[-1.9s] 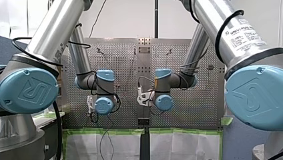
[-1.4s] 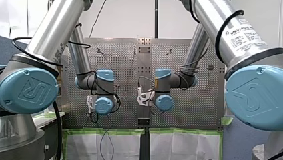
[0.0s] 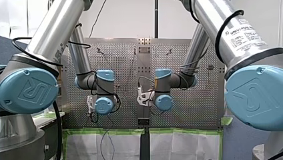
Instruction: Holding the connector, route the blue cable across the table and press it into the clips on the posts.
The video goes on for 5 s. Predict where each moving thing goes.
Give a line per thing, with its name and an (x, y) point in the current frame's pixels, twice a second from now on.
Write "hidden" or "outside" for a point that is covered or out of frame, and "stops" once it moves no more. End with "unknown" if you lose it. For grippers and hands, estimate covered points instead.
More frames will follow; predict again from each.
blue cable with connector: (111, 126) (111, 126) (111, 126) (111, 126) (111, 126) (111, 126) (111, 127) (110, 128) (108, 126) (106, 121) (106, 117)
robot's left gripper: (115, 97) (115, 97) (115, 97) (115, 97) (115, 97) (115, 98) (115, 98) (115, 98) (108, 101) (101, 92) (98, 80)
robot's right gripper: (151, 95) (151, 95) (151, 95) (151, 95) (151, 95) (151, 95) (152, 102) (154, 113) (147, 103) (142, 86) (140, 66)

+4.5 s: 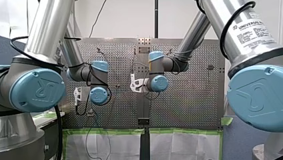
blue cable with connector: (106, 121) (106, 117) (106, 114) (105, 112) (105, 109) (104, 106) (103, 102) (103, 101) (102, 100) (102, 98) (102, 97)
robot's left gripper: (101, 92) (98, 80) (97, 68) (95, 57) (95, 50) (92, 49) (91, 47) (90, 47) (90, 49) (90, 49) (92, 53)
robot's right gripper: (142, 86) (140, 66) (137, 64) (130, 57) (128, 50) (125, 51) (123, 53) (121, 53) (120, 52) (120, 45) (120, 42)

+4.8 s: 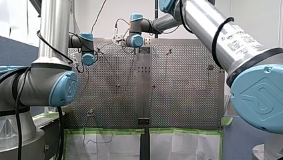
blue cable with connector: (102, 97) (102, 98) (103, 99) (103, 102) (104, 104) stops
robot's left gripper: (91, 51) (92, 54) (89, 56) (92, 55) (93, 54) (95, 51) (99, 50) (103, 50) (106, 51) (109, 52) (109, 52)
robot's right gripper: (120, 42) (122, 44) (122, 46) (122, 52) (123, 53) (123, 54) (123, 55) (124, 55) (126, 56) stops

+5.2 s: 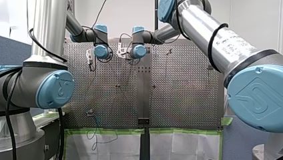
blue cable with connector: (104, 105) (103, 103) (102, 100) (103, 100) (104, 100) (104, 100) (105, 98) stops
robot's left gripper: (108, 54) (107, 60) (105, 73) (107, 78) (108, 83) (110, 88) (109, 86) (109, 89) (108, 87) (107, 91) (107, 88)
robot's right gripper: (126, 57) (127, 65) (128, 71) (130, 73) (131, 85) (134, 87) (137, 85) (140, 84) (142, 83) stops

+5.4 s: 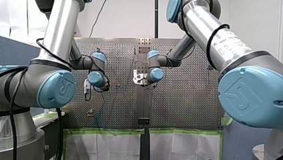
blue cable with connector: (108, 98) (109, 98) (110, 98) (110, 98) (110, 97) (109, 97) (109, 98) (109, 97) (110, 93) (111, 91) (111, 89)
robot's left gripper: (108, 86) (113, 84) (121, 85) (126, 81) (128, 83) (128, 86) (128, 85) (127, 82) (125, 75) (123, 63) (126, 54)
robot's right gripper: (142, 84) (142, 85) (143, 85) (142, 82) (141, 79) (140, 79) (140, 78) (141, 77) (141, 64) (141, 49) (143, 44)

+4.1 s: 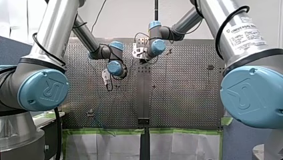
blue cable with connector: (110, 92) (111, 90) (111, 88) (111, 87) (111, 86) (111, 86) (112, 85) (112, 84) (112, 83) stops
robot's left gripper: (124, 73) (123, 60) (126, 54) (125, 52) (127, 55) (127, 57) (129, 59) (128, 57) (129, 50) (137, 42) (143, 45)
robot's right gripper: (141, 61) (142, 46) (143, 45) (144, 46) (147, 48) (152, 50) (154, 50) (157, 51) (158, 51) (159, 48) (160, 46)

